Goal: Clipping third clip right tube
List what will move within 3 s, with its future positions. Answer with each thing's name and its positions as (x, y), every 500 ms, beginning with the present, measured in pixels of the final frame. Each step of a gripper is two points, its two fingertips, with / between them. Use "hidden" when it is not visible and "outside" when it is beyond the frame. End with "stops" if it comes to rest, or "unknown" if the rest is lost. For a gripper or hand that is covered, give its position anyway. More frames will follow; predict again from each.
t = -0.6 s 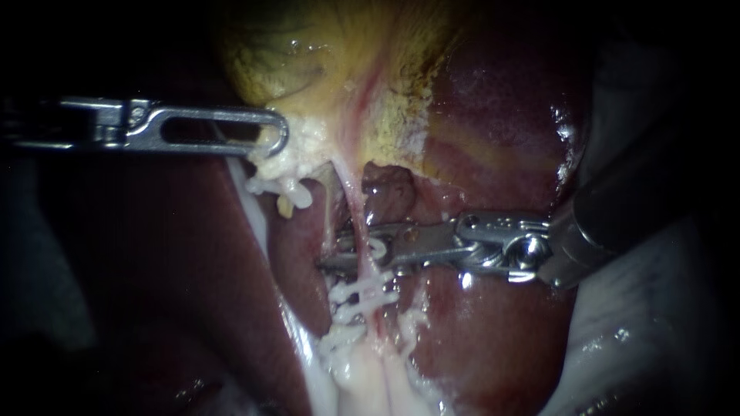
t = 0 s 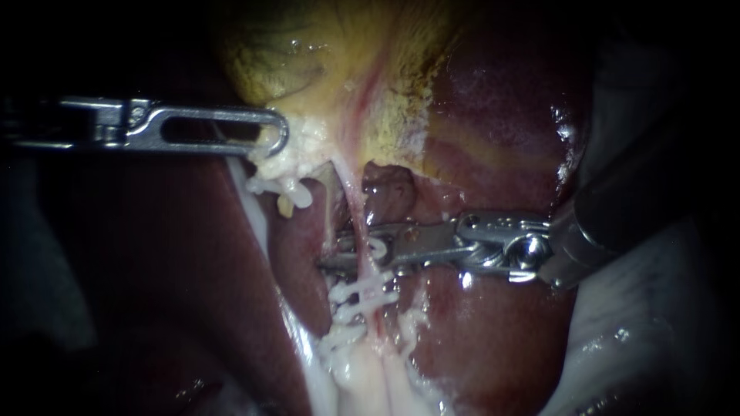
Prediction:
white surgical clip: (360, 252) (376, 244) (392, 237) (405, 228) (399, 227) (380, 232) (352, 243)
right gripper: (338, 237)/(318, 267) (349, 225)/(338, 268) (361, 214)/(358, 270) (364, 201)/(367, 265) (364, 201)/(355, 263) (345, 208)/(336, 269) (314, 223)/(307, 279)

